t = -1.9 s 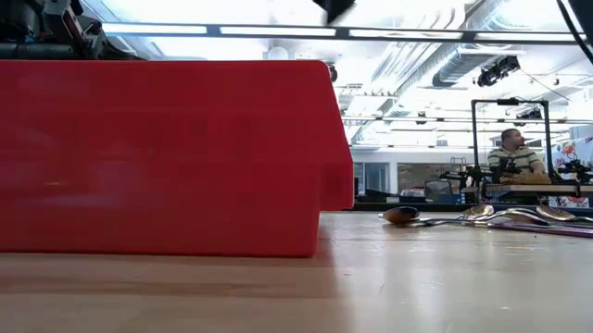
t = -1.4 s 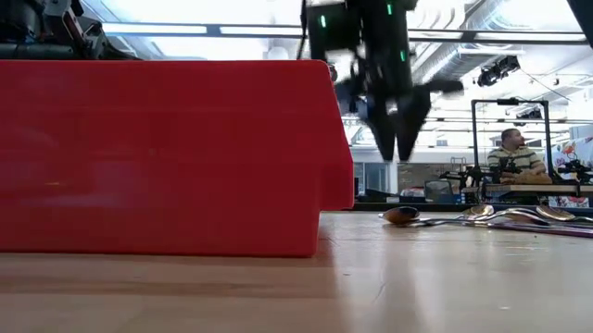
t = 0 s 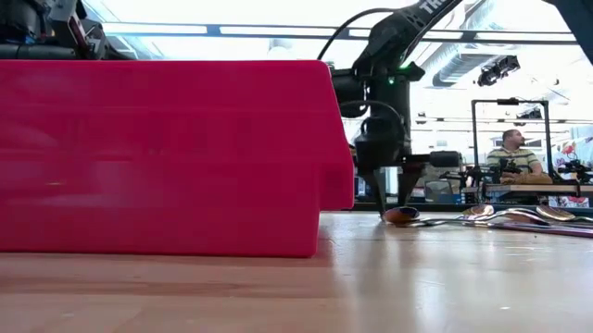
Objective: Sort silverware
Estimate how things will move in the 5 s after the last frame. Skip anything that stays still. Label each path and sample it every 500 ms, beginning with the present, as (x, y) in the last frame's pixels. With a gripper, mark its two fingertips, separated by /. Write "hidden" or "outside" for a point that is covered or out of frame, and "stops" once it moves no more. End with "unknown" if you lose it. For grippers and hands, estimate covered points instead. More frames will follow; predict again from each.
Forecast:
copper spoon: (400, 216) (385, 201) hidden hidden hidden hidden hidden hidden hidden hidden hidden
robot's left gripper: (164, 82)/(164, 82) (164, 83)/(164, 83) (164, 83)/(164, 83) (164, 84)/(164, 84) (162, 90)/(162, 90) stops
robot's right gripper: (398, 220)/(386, 219) (411, 203)/(411, 203) (351, 74)/(351, 74) (241, 82)/(241, 82) (224, 163)/(224, 163) (210, 159)/(214, 162) (274, 21)/(273, 32) (404, 101)/(405, 104) (538, 178)/(551, 175) (557, 194)/(572, 189) outside

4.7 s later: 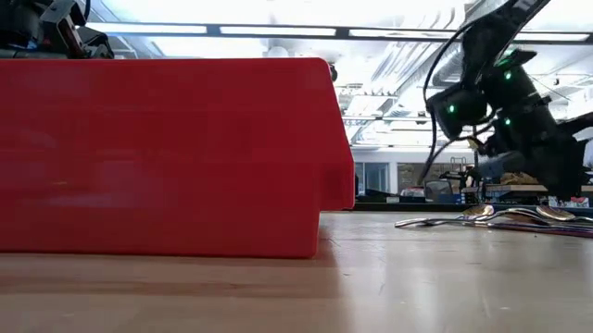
small gold spoon: (562, 216) (549, 217) (520, 217) (508, 217) (487, 190) (406, 114) (217, 50) hidden hidden hidden hidden
small gold spoon: (528, 217) (515, 217) (486, 217) (473, 217) (469, 217) stops
small gold spoon: (461, 216) (457, 217) (439, 216) (430, 216) stops
robot's left gripper: (160, 92)/(160, 92) (159, 92)/(159, 92) (160, 93)/(160, 93) (159, 97)/(159, 97) (160, 99)/(160, 99) (161, 99)/(161, 99) (161, 100)/(160, 100) (157, 106)/(157, 106) (157, 107)/(157, 107) (156, 106)/(156, 106) (148, 104)/(148, 104)
robot's right gripper: (574, 199)/(581, 195) outside (517, 204)/(517, 204) (501, 209)/(510, 205) (507, 221)/(508, 221) (387, 111)/(387, 111) (219, 61)/(219, 61) (220, 147)/(220, 147) (204, 141)/(210, 144) (291, 60)/(295, 64) (446, 128)/(451, 126)

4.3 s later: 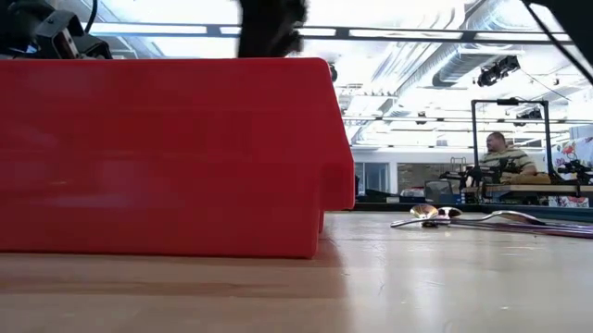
small gold spoon: (464, 217) (464, 217) (464, 217) (464, 217) (459, 199) (454, 181) hidden hidden hidden hidden hidden
robot's left gripper: (157, 108)/(157, 108) (152, 105)/(152, 105) (150, 99)/(150, 99) (148, 97)/(148, 97) stops
robot's right gripper: (240, 80)/(245, 86) (393, 102)/(395, 99) (456, 171)/(466, 172) (441, 211)/(460, 214) (447, 218)/(448, 219) (393, 129)/(393, 129) (238, 75)/(238, 75) (187, 141)/(188, 141) (183, 96)/(194, 97) (384, 60)/(392, 58) (428, 182)/(444, 184)

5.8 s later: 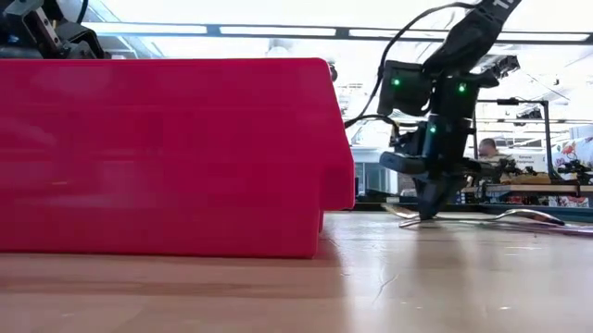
small gold spoon: (419, 216) (347, 97) (211, 44) hidden hidden hidden hidden hidden hidden hidden hidden
large iridescent spoon: (485, 219) (459, 216) (484, 228) (484, 228) (484, 228) (484, 228) (484, 228) (485, 229) (486, 229) (488, 229) (492, 229)
robot's right gripper: (430, 223)/(431, 223) (343, 101)/(343, 101) (222, 55)/(222, 55) (197, 149)/(197, 149) (212, 92)/(219, 99) (417, 79)/(392, 85) (488, 188)/(458, 189) (478, 216)/(461, 216) (471, 221)/(456, 221) (482, 225)/(467, 227) (494, 221)/(480, 225)

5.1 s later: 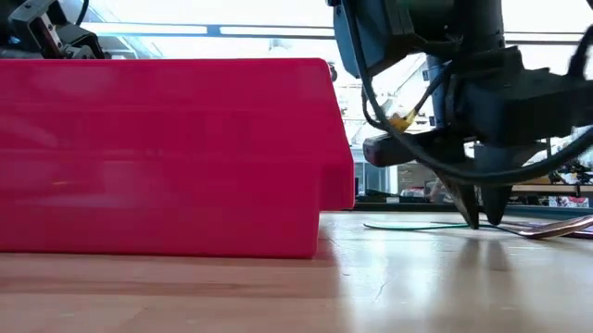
large iridescent spoon: (493, 228) (496, 228) (498, 227) (500, 226) (483, 208) (388, 126) (293, 44) (221, 39) hidden hidden hidden
robot's left gripper: (146, 101)/(146, 101) (146, 101)/(146, 101) (148, 108)/(148, 108) (149, 113)/(149, 113) (149, 113)/(149, 113) (149, 113)/(149, 113) (150, 112)/(150, 112) (150, 113)/(150, 113) stops
robot's right gripper: (493, 221)/(478, 224) (492, 215)/(475, 217) (500, 207)/(487, 212) (500, 220)/(475, 227) (491, 237)/(489, 237) (475, 196)/(475, 196) (308, 58)/(308, 58) (209, 84)/(209, 84) (203, 133)/(205, 135) (216, 24)/(219, 37) (368, 26)/(362, 36)

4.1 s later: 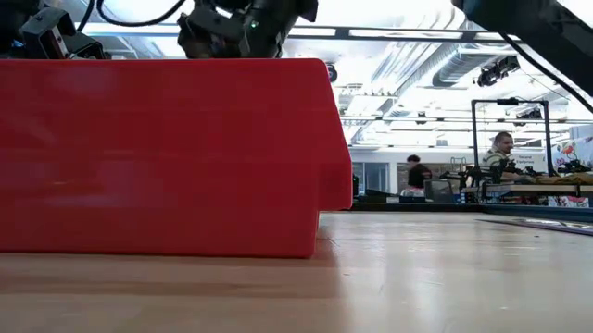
iridescent knife: (554, 226) (554, 226) (554, 226) (554, 226) (553, 226) (550, 224) (541, 208) (530, 187) (526, 213) (516, 218) (510, 218)
iridescent knife: (543, 228) (543, 228) (543, 228) (543, 228) (541, 228) (531, 227) (521, 227) (518, 227) (517, 227) (510, 227) (502, 227)
robot's left gripper: (149, 113)/(149, 113) (148, 112)/(148, 112) (146, 109)/(146, 109) (141, 110)/(141, 110) (155, 21)/(155, 21) (242, 7)/(242, 7) (246, 17)/(246, 17) (243, 26)/(243, 25) (243, 27)/(243, 27) (242, 31)/(242, 31) (242, 33)/(242, 33)
robot's right gripper: (198, 127)/(202, 132) (247, 0)/(248, 15) (399, 47)/(393, 55) (523, 147)/(527, 151) (560, 207)/(571, 206) (546, 231)/(559, 231) (530, 215)/(530, 215) (478, 162)/(478, 162) (477, 214)/(477, 214) (471, 225)/(471, 225) (467, 234)/(468, 234)

